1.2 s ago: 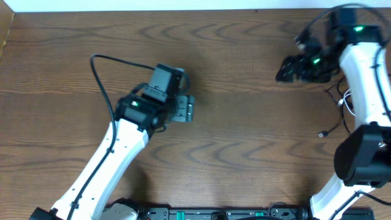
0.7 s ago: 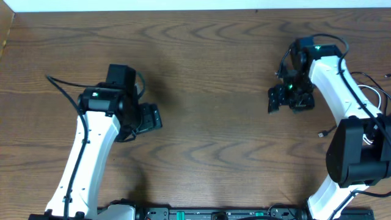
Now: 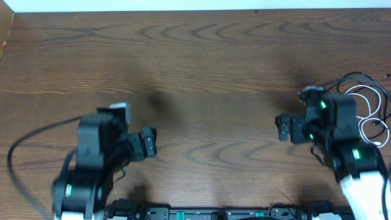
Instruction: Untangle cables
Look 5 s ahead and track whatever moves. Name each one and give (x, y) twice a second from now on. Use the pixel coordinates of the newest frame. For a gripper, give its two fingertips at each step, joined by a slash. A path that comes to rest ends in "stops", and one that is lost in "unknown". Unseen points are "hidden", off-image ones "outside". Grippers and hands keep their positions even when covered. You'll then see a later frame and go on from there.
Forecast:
robot's left gripper: (128, 133)/(157, 131) (122, 142)/(153, 143) (122, 142)/(153, 143) (122, 142)/(153, 143) (122, 142)/(153, 143) (122, 142)/(153, 143) (122, 142)/(153, 143) (122, 142)/(153, 143) (122, 142)/(153, 143) (122, 142)/(153, 143) (118, 148)/(149, 150)
robot's right gripper: (277, 119)/(309, 116) (282, 129)/(315, 126) (282, 129)/(315, 126) (285, 134)/(319, 132) (289, 124)/(324, 121) (284, 119)/(320, 112) (287, 119)/(324, 112) (281, 125)/(314, 120) stops

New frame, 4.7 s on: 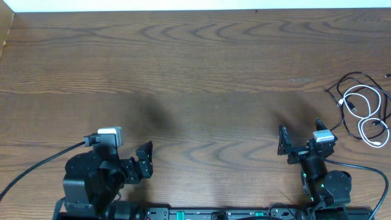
robot's left gripper: (121, 143)/(152, 144) (116, 146)/(146, 146) (115, 131)/(145, 130) (114, 122)/(145, 124) (116, 125)/(146, 127) (115, 125)/(146, 127) (116, 125)/(146, 127) (119, 125)/(149, 127) (126, 124)/(156, 129) stops

